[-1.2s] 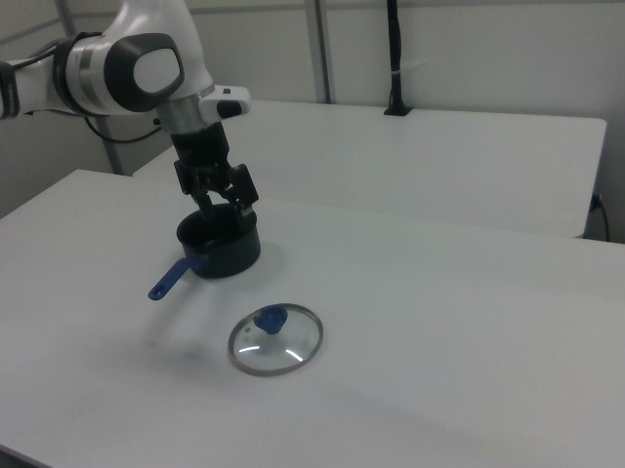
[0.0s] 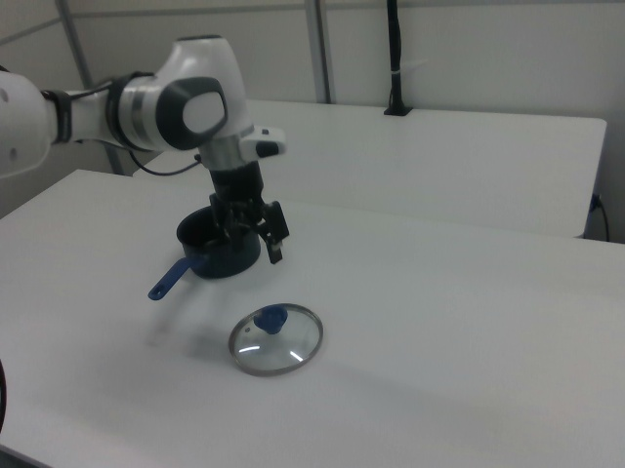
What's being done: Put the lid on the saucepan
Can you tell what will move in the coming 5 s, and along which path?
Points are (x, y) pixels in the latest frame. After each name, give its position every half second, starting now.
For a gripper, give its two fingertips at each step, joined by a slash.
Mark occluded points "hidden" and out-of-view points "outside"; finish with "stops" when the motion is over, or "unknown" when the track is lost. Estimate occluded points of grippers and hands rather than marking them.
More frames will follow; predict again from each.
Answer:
glass lid with blue knob: (275, 338) (276, 339) (277, 339) (273, 310) (266, 260) (231, 236) (208, 227) (213, 219) (216, 215) (217, 220) (217, 222)
gripper: (276, 260)/(242, 249) (286, 317)/(253, 305) (291, 333)/(265, 323) (295, 323)/(275, 315) (292, 251)/(272, 244) (234, 234)/(220, 229) (209, 221)/(199, 214) (215, 215)/(207, 205) (218, 214)/(211, 203) (214, 215)/(206, 203) (215, 217)/(203, 201)

